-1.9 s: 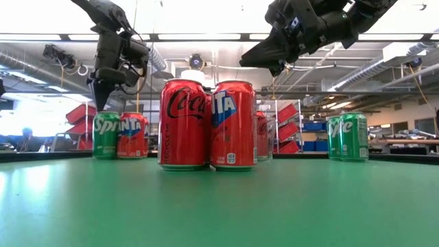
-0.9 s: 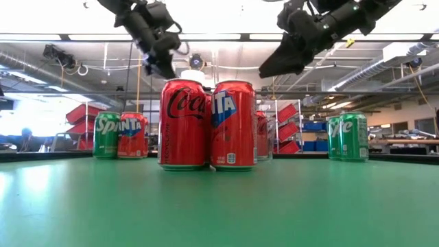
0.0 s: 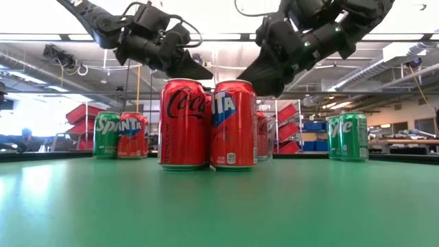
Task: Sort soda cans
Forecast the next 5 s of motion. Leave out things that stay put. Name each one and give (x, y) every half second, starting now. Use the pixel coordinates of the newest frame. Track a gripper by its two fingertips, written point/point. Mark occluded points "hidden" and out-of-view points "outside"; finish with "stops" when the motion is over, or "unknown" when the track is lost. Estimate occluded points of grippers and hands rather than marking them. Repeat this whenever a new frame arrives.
red Fanta can: (225, 127) (225, 127) (228, 127) (239, 115) (263, 77) (367, 19) (426, 32) (406, 67) (335, 75) (370, 99) (382, 118)
clear plastic bin: hidden hidden hidden hidden hidden hidden hidden (425, 132) (388, 133) (383, 132) (384, 132)
robot's right gripper: (234, 86)/(236, 97) (229, 96)/(233, 106) (224, 101)/(229, 113) (227, 99)/(230, 109) (255, 36)/(258, 54) outside outside (381, 33)/(379, 55) (311, 49)/(319, 61) (341, 75)/(356, 81) (357, 93)/(373, 97)

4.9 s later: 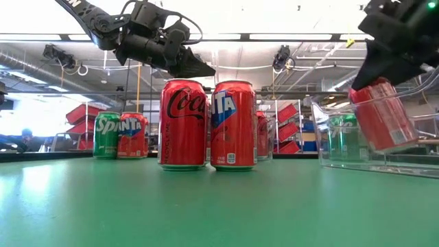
red Fanta can: (383, 115) (376, 128) (385, 128) (384, 127) stops
red Fanta can: (234, 126) (234, 126) (234, 126) (234, 126) (234, 126) (234, 126) (234, 126) (240, 113) (282, 60) (374, 54) (415, 92)
robot's left gripper: (215, 72)/(215, 72) (215, 72)/(216, 71) (216, 71)/(216, 71) (215, 72)/(215, 71) (217, 66)/(217, 66) (218, 61)/(218, 61) (219, 54)/(219, 54) stops
robot's right gripper: (356, 91)/(372, 94) (357, 105)/(374, 111) (378, 105)/(398, 108) (357, 63)/(374, 66) (267, 9)/(270, 36) (240, 51)/(245, 72) (219, 80)/(228, 97) (217, 101)/(226, 110) (269, 27)/(282, 46) (345, 26)/(352, 52) (387, 76)/(402, 85)

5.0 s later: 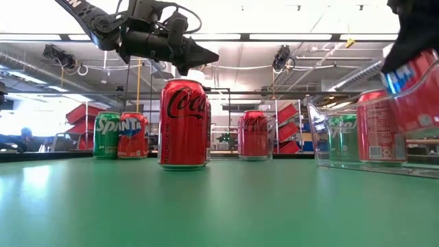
red Fanta can: (415, 92) (416, 125) (429, 125) stops
robot's left gripper: (219, 57)/(219, 57) (219, 57)/(219, 57) (219, 57)/(219, 57) (219, 57)/(219, 57) (218, 60)/(218, 60) (218, 62)/(218, 62) (219, 55)/(219, 54) (216, 28)/(216, 28) (205, 51)/(205, 51) stops
robot's right gripper: (387, 76)/(402, 85) (389, 109)/(411, 109) (410, 112)/outside (407, 100)/(435, 101) (395, 97)/(419, 99) (390, 75)/(409, 84) (346, 76)/(361, 79) (322, 66)/(326, 67) (341, 90)/(348, 90) (337, 104)/(360, 99) (339, 124)/(361, 117)

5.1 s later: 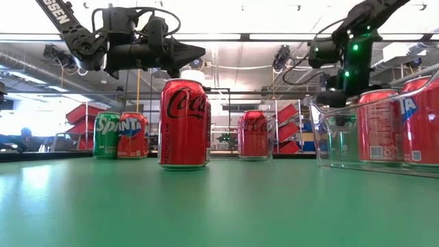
green Sprite can: (354, 137) (338, 136) (294, 76) (271, 53) (257, 66) (251, 104) (247, 120) (246, 122) stops
robot's left gripper: (205, 51)/(205, 51) (207, 49)/(207, 48) (201, 30)/(201, 30) (184, 14)/(184, 13) (184, 13)/(184, 13) (183, 19)/(183, 18) (183, 19)/(183, 19) (183, 20)/(183, 19) (185, 1)/(184, 1) (183, 9)/(182, 8) (205, 30)/(205, 29)
robot's right gripper: (340, 129)/(363, 123) (321, 126)/(337, 125) (283, 64)/(295, 72) (258, 17)/(265, 40) (244, 78)/(251, 88) (240, 106)/(247, 110) (235, 117)/(244, 120) (226, 90)/(235, 99) (243, 66)/(246, 68) (252, 61)/(252, 61) (271, 49)/(271, 49)

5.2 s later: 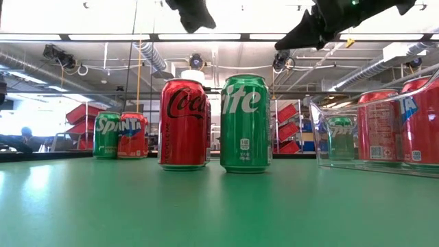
robot's left gripper: (214, 27)/(214, 26) (232, 38)/(225, 16) (239, 57)/(235, 37) (247, 56)/(248, 41) (247, 61)/(248, 42) (246, 71)/(246, 54) (251, 58)/(251, 57) (263, 28)/(263, 28) (266, 31)/(266, 31) (273, 40)/(273, 39) (269, 50)/(269, 50)
robot's right gripper: (276, 48)/(276, 48) (283, 56)/(283, 56) (283, 56)/(283, 56) (283, 57)/(283, 57) (283, 57)/(283, 57) (283, 57)/(283, 57) (282, 36)/(282, 36) outside outside outside outside

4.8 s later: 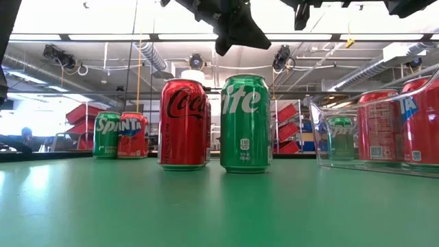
green Sprite can: (245, 124) (245, 124) (245, 124) (245, 124) (245, 124) (245, 124) (245, 124) (245, 124) (246, 123) (246, 122) (223, 71)
robot's left gripper: (269, 46)/(269, 46) (264, 67)/(264, 67) (259, 43)/(259, 43) (235, 41)/(235, 41) (250, 48)/(255, 31) (253, 57)/(261, 31) (245, 65)/(252, 34) (243, 90)/(254, 59) (246, 95)/(254, 66) (246, 108)/(252, 92) (248, 43)/(251, 24)
robot's right gripper: outside outside outside (263, 17)/(263, 17) (282, 13)/(282, 13) (284, 19)/(284, 19) (284, 19)/(284, 19) (286, 24)/(286, 24) (286, 24)/(286, 24) (285, 28)/(285, 28) (285, 28)/(285, 28)

